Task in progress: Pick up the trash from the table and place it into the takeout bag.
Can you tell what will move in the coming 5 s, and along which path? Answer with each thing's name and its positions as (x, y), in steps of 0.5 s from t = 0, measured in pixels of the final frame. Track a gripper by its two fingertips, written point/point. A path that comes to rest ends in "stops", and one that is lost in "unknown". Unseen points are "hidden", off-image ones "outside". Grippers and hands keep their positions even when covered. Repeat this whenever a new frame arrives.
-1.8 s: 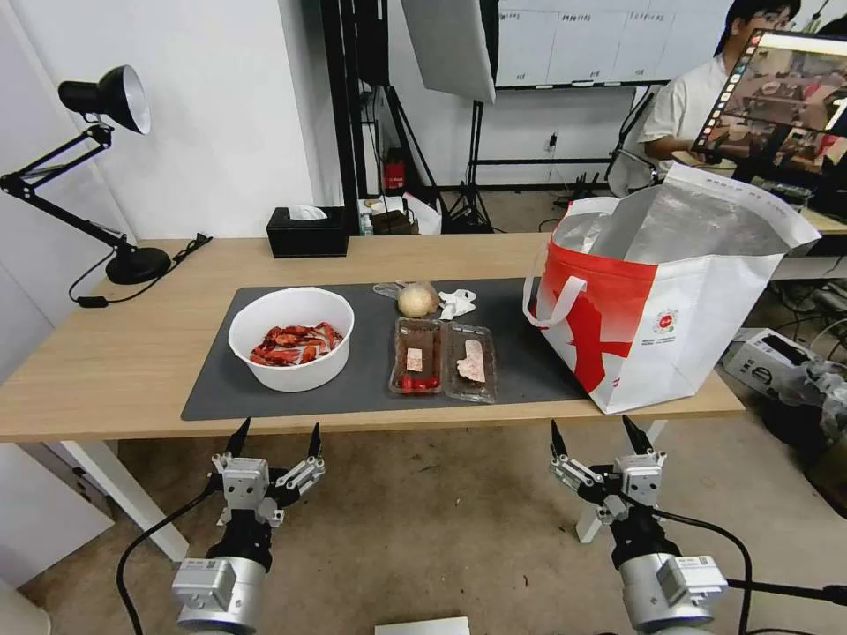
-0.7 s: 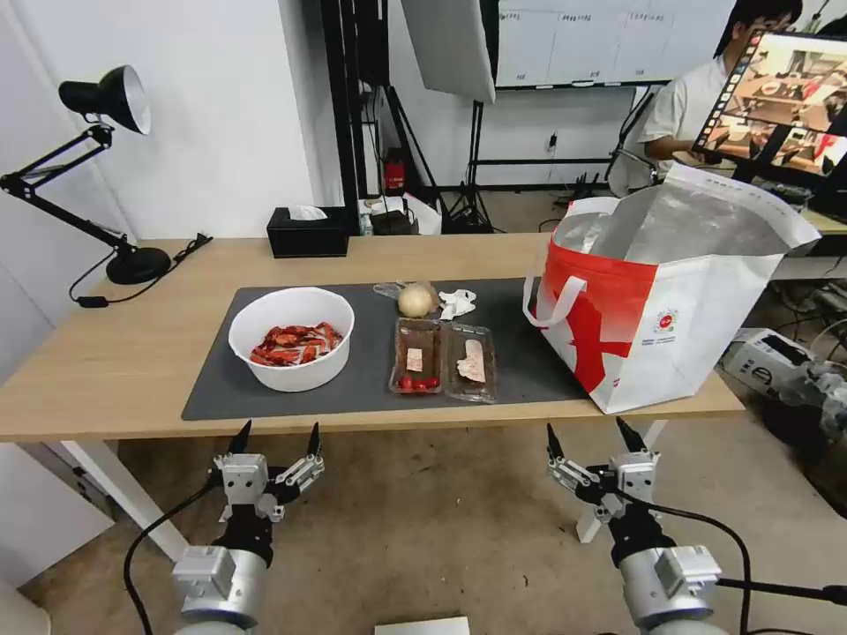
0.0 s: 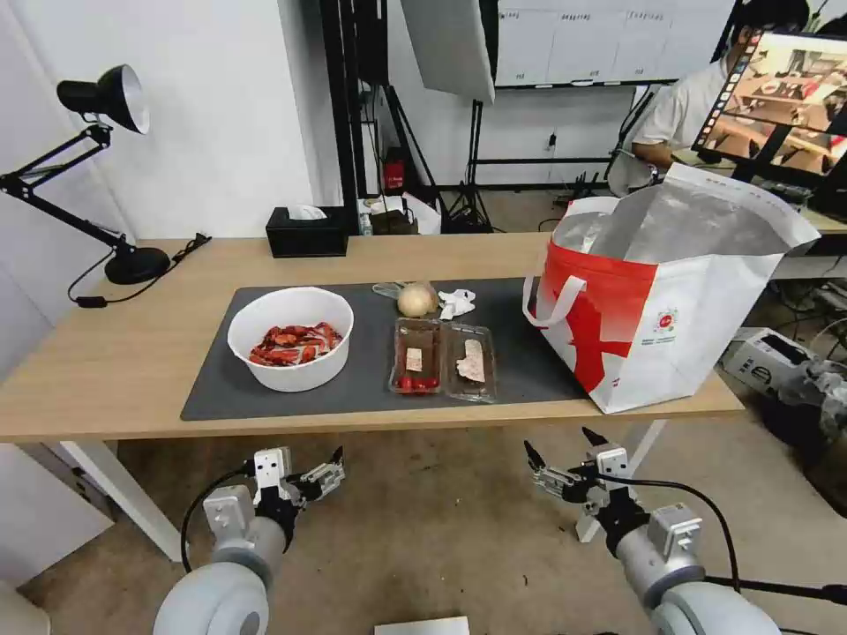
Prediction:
clear plastic clamshell box: (443, 360) (443, 360) (443, 360) (443, 360) (443, 360) (443, 360) (443, 360) (443, 359) (443, 357) (438, 352) (426, 353)
robot's left gripper: (285, 457)/(341, 448) (284, 444)/(340, 433) (276, 415)/(327, 396) (255, 404)/(313, 394) (252, 418)/(312, 411) (251, 421)/(310, 414) (250, 422)/(309, 414) (248, 424)/(308, 416) (248, 426)/(307, 417) (245, 425)/(305, 416) (236, 426)/(297, 417)
robot's right gripper: (586, 431)/(528, 443) (573, 420)/(517, 426) (528, 402)/(521, 359) (488, 407)/(487, 360) (479, 402)/(477, 355) (473, 402)/(470, 355) (471, 403)/(468, 357) (469, 402)/(464, 356) (472, 394)/(467, 348) (471, 368)/(463, 323) (420, 362)/(400, 321)

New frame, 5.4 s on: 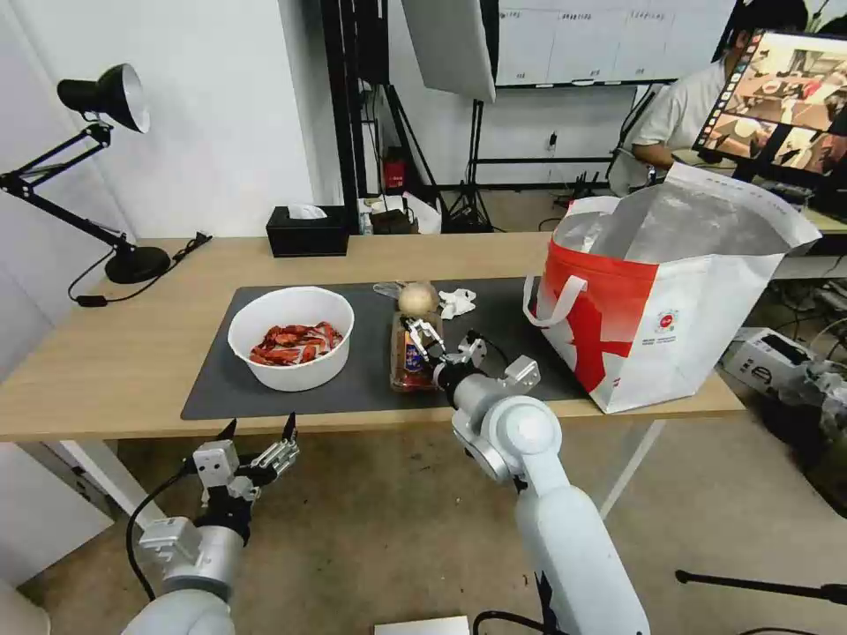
robot's left gripper: (233, 424)/(294, 414) (226, 419)/(288, 410) (269, 401)/(326, 401) (291, 388)/(341, 391) (324, 381)/(366, 375) (339, 387)/(376, 375) (348, 380)/(383, 364) (366, 381)/(401, 365) (378, 381)/(412, 363) (384, 376)/(419, 357) (391, 373)/(417, 358)
robot's right gripper: (422, 361)/(402, 319) (455, 291)/(419, 294) (411, 307)/(401, 314) (406, 319)/(406, 319) (400, 315)/(400, 315) (401, 319)/(401, 319) (406, 320)/(406, 320) stops

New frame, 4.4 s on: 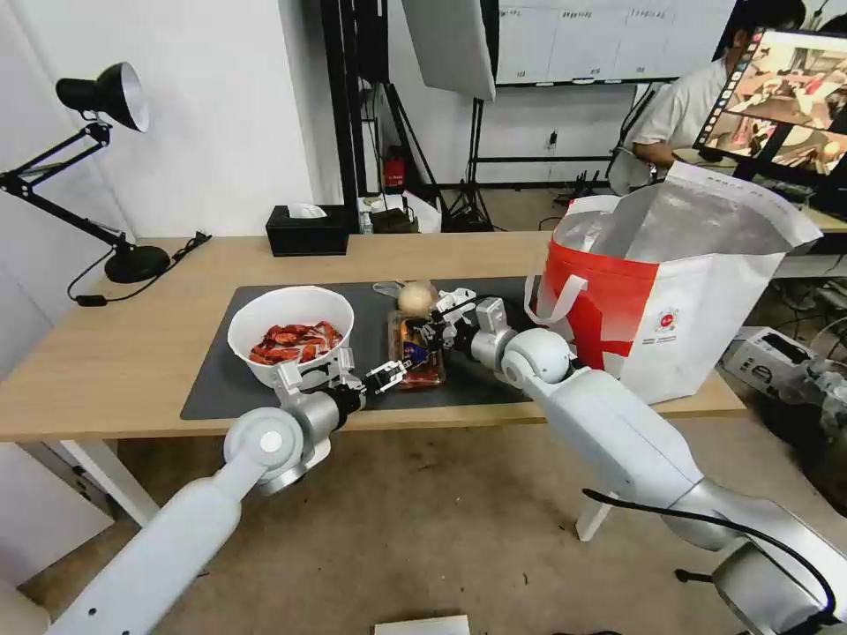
clear plastic clamshell box: (416, 351) (416, 350) (414, 344) (408, 320) (399, 284) (458, 212) (586, 146) (625, 168) (656, 185) hidden hidden
robot's left gripper: (382, 377)/(417, 357) (389, 374)/(419, 356) (396, 365)/(406, 359) (403, 348)/(403, 348) (379, 298)/(379, 298) (386, 217)/(387, 217) (529, 169)/(529, 169) (601, 186)/(601, 186) (625, 200)/(626, 201) (606, 184)/(639, 203) (461, 214)/(516, 240)
robot's right gripper: (408, 322)/(408, 322) (411, 322)/(411, 322) (412, 318)/(412, 318) (425, 311)/(425, 311) (471, 319)/(470, 319) (519, 373)/(519, 373) (583, 420)/(550, 431) (589, 432)/(528, 451) (580, 438)/(520, 457) (567, 437)/(508, 457) (571, 432)/(511, 450)

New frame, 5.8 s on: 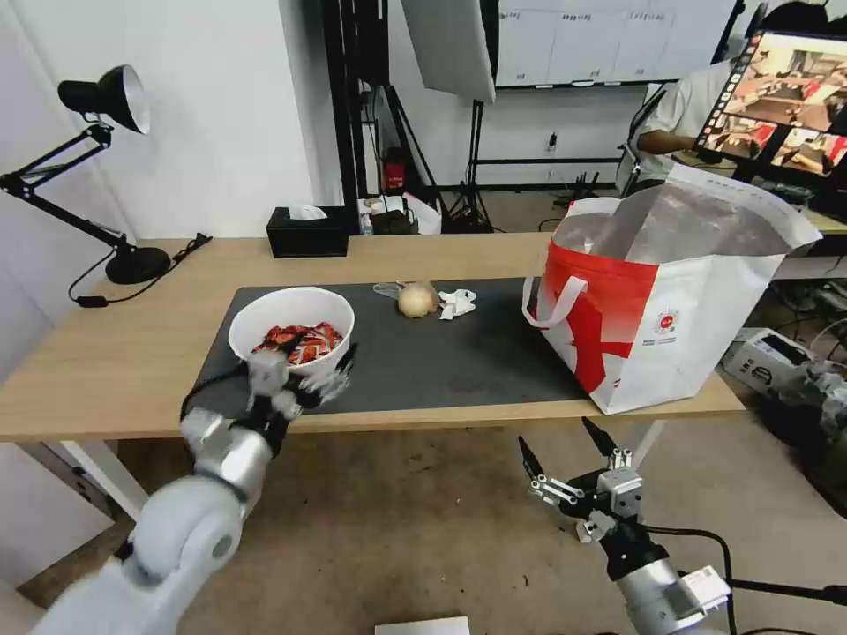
robot's left gripper: (306, 328)/(362, 339) (243, 410)/(302, 411) (240, 429)/(300, 429) (239, 434)/(299, 434) (238, 427)/(298, 428) (233, 421)/(293, 421) (231, 423)/(291, 423) (230, 426)/(291, 426) (233, 430)/(293, 430) stops
robot's right gripper: (585, 420)/(522, 439) (579, 419)/(518, 434) (567, 428)/(509, 443) (561, 426)/(504, 443) (538, 396)/(483, 412) (470, 346)/(419, 362) (469, 311)/(418, 313) (481, 290)/(431, 288) (485, 289)/(438, 286) (488, 288)/(443, 288) (489, 292)/(444, 295)

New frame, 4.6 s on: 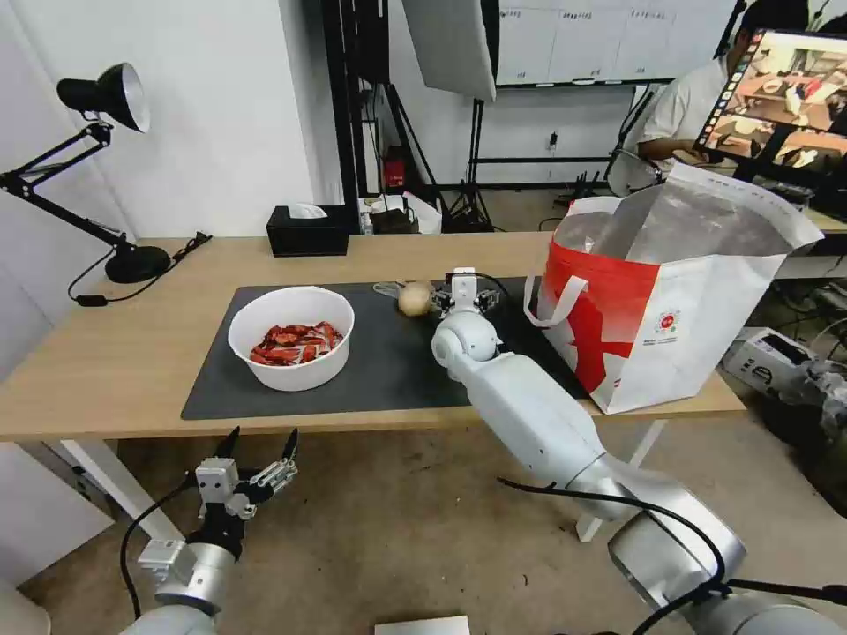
crumpled white tissue: hidden hidden hidden hidden hidden (461, 297) (474, 289) (499, 258) (526, 227) (554, 196) hidden
robot's right gripper: (488, 288)/(443, 289) (489, 292)/(444, 296) (486, 293)/(442, 298) (482, 297)/(442, 301) (470, 302)/(453, 304) (467, 307)/(467, 307) (477, 300)/(477, 300) (491, 268)/(491, 268) (499, 249)/(499, 249) (541, 213)/(541, 213) (636, 191)/(636, 191)

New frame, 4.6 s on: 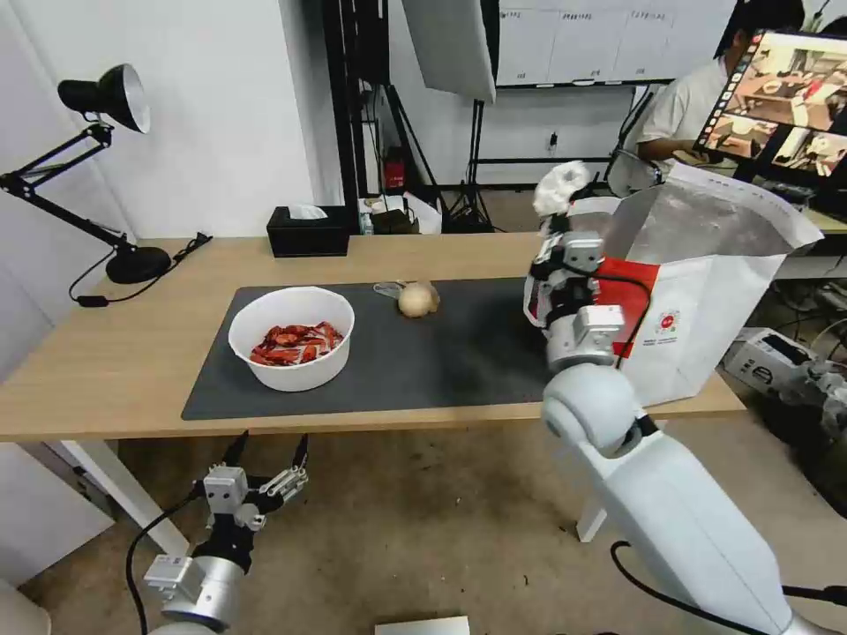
robot's right gripper: (566, 203)/(565, 203) (649, 198)/(648, 197) (665, 209)/(620, 205) (672, 217)/(598, 210) (655, 205)/(582, 201) (572, 271)/(508, 279) (579, 385)/(516, 401) (566, 428)/(507, 442) (557, 430)/(498, 444) (550, 417)/(492, 432) (499, 344)/(448, 362)

